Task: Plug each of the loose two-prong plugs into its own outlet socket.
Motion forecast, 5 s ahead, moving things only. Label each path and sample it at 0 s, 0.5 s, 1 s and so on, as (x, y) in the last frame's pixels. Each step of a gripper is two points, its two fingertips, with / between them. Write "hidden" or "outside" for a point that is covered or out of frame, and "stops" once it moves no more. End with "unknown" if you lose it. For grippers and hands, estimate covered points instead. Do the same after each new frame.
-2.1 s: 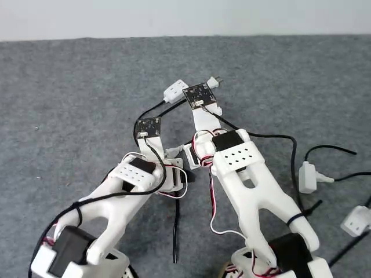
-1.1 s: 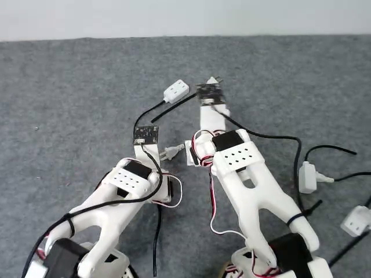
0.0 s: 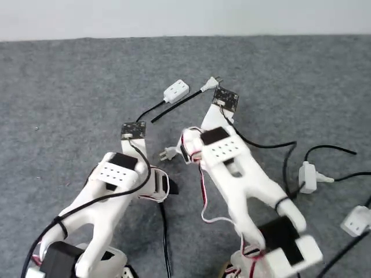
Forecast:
white two-prong plug with black cord: (190, 144) (190, 144) (190, 144) (194, 145) hidden hidden hidden (230, 190) (228, 189) stops
left gripper: (140, 185)/(178, 192) (127, 180)/(161, 177) (113, 176)/(146, 171) (110, 174)/(143, 169) stops
right gripper: (194, 144)/(201, 146) (185, 145)/(194, 148) (180, 146)/(189, 149) (186, 153)/(193, 155) (202, 159)/(209, 160) (221, 166)/(228, 165) (228, 177)/(236, 175) (228, 190)/(236, 188) (227, 180)/(237, 178) (224, 163)/(237, 161) (222, 161)/(239, 159)

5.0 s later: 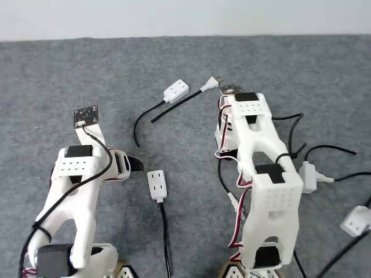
right gripper: (222, 161)/(239, 159) (230, 187)/(246, 183) (229, 201)/(243, 195) (227, 204)/(241, 196) (230, 199)/(244, 192) (234, 193)/(248, 187) (232, 196)/(247, 189) (229, 200)/(243, 192) (227, 203)/(240, 195) (226, 204)/(239, 197) (226, 205)/(237, 198)

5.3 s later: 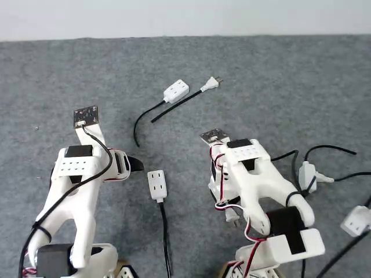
white two-prong plug with black cord: (227, 194) (229, 188) (231, 183) (238, 182) (245, 182) (244, 183) (243, 185) (243, 185) (243, 185) (249, 174) (266, 161)
left gripper: (110, 174)/(144, 169) (110, 176)/(135, 177) (110, 177)/(125, 185) (109, 177)/(124, 188) stops
right gripper: (225, 206)/(236, 199) (233, 200)/(243, 193) (240, 194)/(250, 187) (250, 190)/(261, 184) (260, 188)/(272, 184) (262, 195)/(274, 190) (258, 201)/(269, 193) (259, 200)/(268, 192) (259, 199)/(268, 191) (262, 190)/(270, 183) (270, 181)/(279, 178)

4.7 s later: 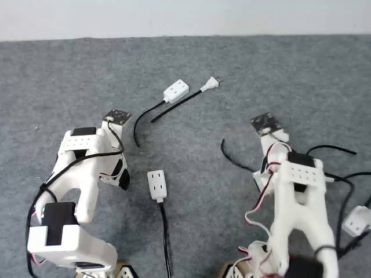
white two-prong plug with black cord: (251, 170) (277, 155) (266, 166) (261, 174) (261, 174) (261, 174) (257, 173) (256, 173) stops
left gripper: (108, 178)/(126, 190) (108, 178)/(126, 190) (108, 178)/(126, 190) (109, 177)/(126, 190) (109, 176)/(125, 187) (109, 176)/(122, 186) stops
right gripper: (263, 186)/(271, 180) (275, 178)/(284, 177) (267, 188)/(276, 185) (266, 193)/(277, 190) (269, 190)/(283, 191) (268, 194)/(282, 195) (260, 195)/(271, 193) (259, 195)/(269, 193) (258, 196)/(268, 193) (257, 197)/(267, 194) (255, 198)/(265, 194)

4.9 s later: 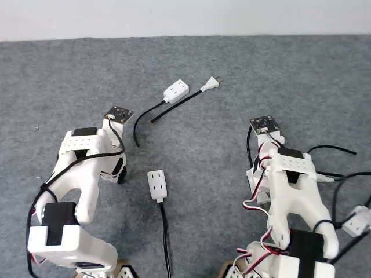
white two-prong plug with black cord: (254, 174) (253, 174) (248, 168) (230, 159) (181, 154) (166, 160) (158, 160) stops
left gripper: (109, 175)/(120, 184) (109, 175)/(120, 184) (109, 175)/(120, 184) (108, 176)/(119, 183) (107, 178)/(114, 183) (112, 185)/(119, 190) (115, 188)/(122, 194) (117, 188)/(123, 194) (108, 183)/(115, 188) (99, 178)/(107, 182) (99, 178)/(107, 182)
right gripper: (256, 198)/(265, 194) (255, 198)/(265, 194) (249, 192)/(259, 188) (231, 182)/(241, 178) (187, 176)/(196, 168) (170, 180)/(178, 172) (160, 182)/(167, 173) (155, 179)/(162, 171) (155, 176)/(163, 169) (156, 177)/(164, 171) (155, 180)/(163, 175)

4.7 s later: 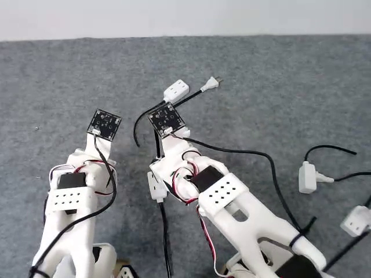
white outlet socket with black cord: (160, 203) (160, 203) (160, 203) (160, 203) (165, 209) (166, 210) (168, 210) (162, 200) (181, 188) (238, 174) hidden
white two-prong plug with black cord: (159, 159) (156, 160) (155, 160) (154, 161) (157, 171) (157, 173) (154, 172) (144, 162) (167, 144) (237, 126) (315, 144)
left gripper: (99, 178)/(107, 182) (99, 178)/(107, 182) (99, 178)/(107, 182) (99, 178)/(107, 182) (99, 178)/(107, 182) (99, 178)/(107, 182) (95, 178)/(102, 181) (87, 180)/(95, 182) (86, 180)/(94, 182) (87, 174)/(95, 176) (88, 169)/(95, 172)
right gripper: (157, 180)/(165, 174) (155, 181)/(163, 175) (154, 183)/(162, 177) (154, 184)/(162, 178) (157, 194)/(164, 187) (159, 196)/(166, 189) (159, 200)/(165, 193) (153, 193)/(159, 186) (172, 179)/(180, 174) (231, 165)/(240, 163) (293, 177)/(302, 180)

